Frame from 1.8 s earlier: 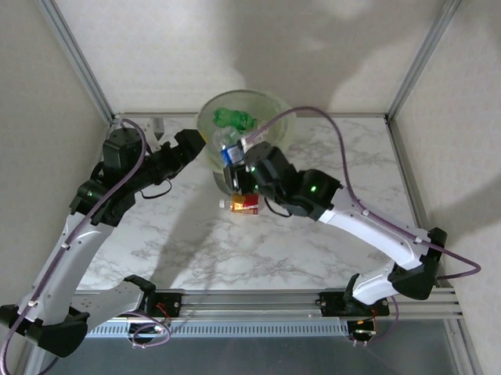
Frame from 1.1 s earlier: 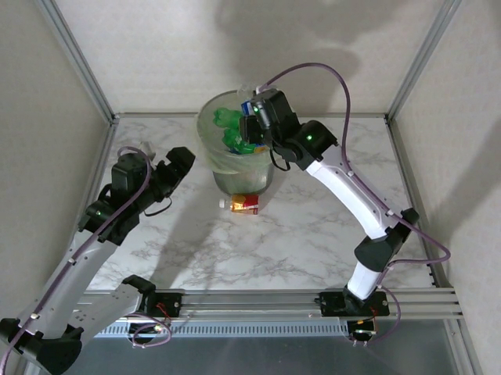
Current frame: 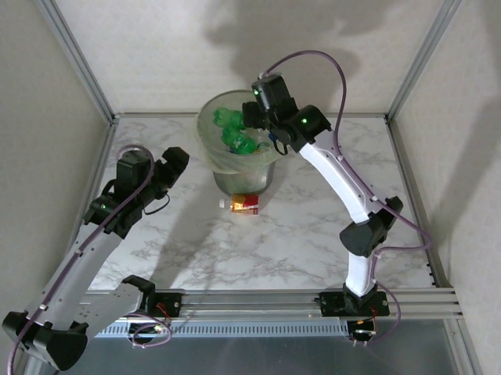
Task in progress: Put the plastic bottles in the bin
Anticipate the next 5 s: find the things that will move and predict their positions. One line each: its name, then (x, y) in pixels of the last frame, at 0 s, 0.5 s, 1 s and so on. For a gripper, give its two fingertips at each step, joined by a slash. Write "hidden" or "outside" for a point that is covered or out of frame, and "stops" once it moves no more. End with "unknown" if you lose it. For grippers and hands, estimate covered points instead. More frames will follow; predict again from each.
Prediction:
robot's left gripper: (170, 174)/(184, 154) (179, 200)/(189, 182) (196, 210)/(203, 194) (209, 212)/(214, 198) (218, 210)/(222, 196) (220, 206)/(224, 194) (220, 208)/(224, 196) (222, 207)/(227, 195) (222, 208)/(226, 198) (221, 208)/(225, 200) (215, 207)/(219, 200)
robot's right gripper: (251, 111)/(277, 109) (262, 163)/(282, 160) (273, 207)/(284, 210) (272, 206)/(281, 210) (273, 206)/(282, 209) (274, 205)/(282, 208) (274, 205)/(282, 208) (275, 206)/(284, 209) (276, 206)/(284, 209) (277, 206)/(286, 209) (273, 195)/(285, 197)

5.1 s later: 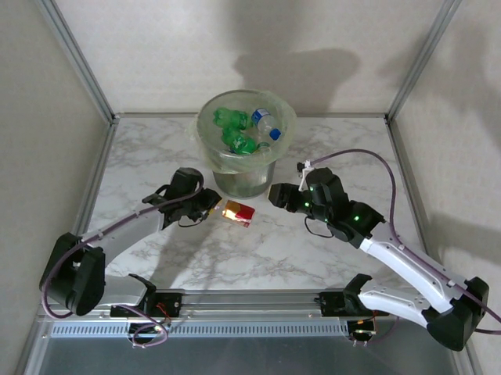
bottle with red and gold label: (236, 213) (237, 191) (242, 136) (240, 99) (233, 110) (226, 120) (226, 121) (225, 122) (225, 123) (221, 133) (222, 134)
robot's left gripper: (214, 207)/(219, 201) (215, 179)/(220, 174) (224, 120)/(228, 114) (215, 92)/(219, 85) (204, 102)/(208, 95) (198, 108)/(210, 93) (196, 105)/(206, 91) (193, 103)/(200, 94) (203, 111)/(209, 103) (195, 107)/(205, 96) (222, 107)/(228, 101)
robot's right gripper: (270, 191)/(283, 193) (260, 163)/(281, 162) (265, 130)/(291, 130) (275, 116)/(305, 121) (272, 121)/(301, 125) (270, 125)/(299, 129) (272, 125)/(300, 129) (275, 128)/(300, 133) (274, 129)/(298, 133) (272, 129)/(297, 133) (276, 132)/(298, 137)

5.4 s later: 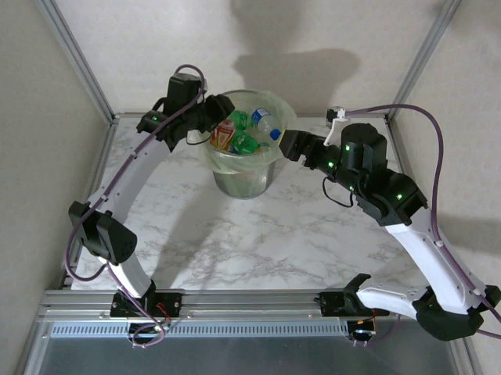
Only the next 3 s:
robot's left gripper: (227, 114)/(233, 108) (218, 110)/(235, 94) (114, 132)/(142, 114) (118, 198)/(144, 182) (126, 184)/(152, 171) (134, 186)/(160, 177) (134, 186)/(160, 176)
robot's right gripper: (284, 135)/(306, 140) (285, 133)/(310, 139) (328, 154)/(357, 167) (351, 182)/(378, 197) (348, 180)/(375, 190) (342, 179)/(369, 185) (341, 179)/(368, 185)

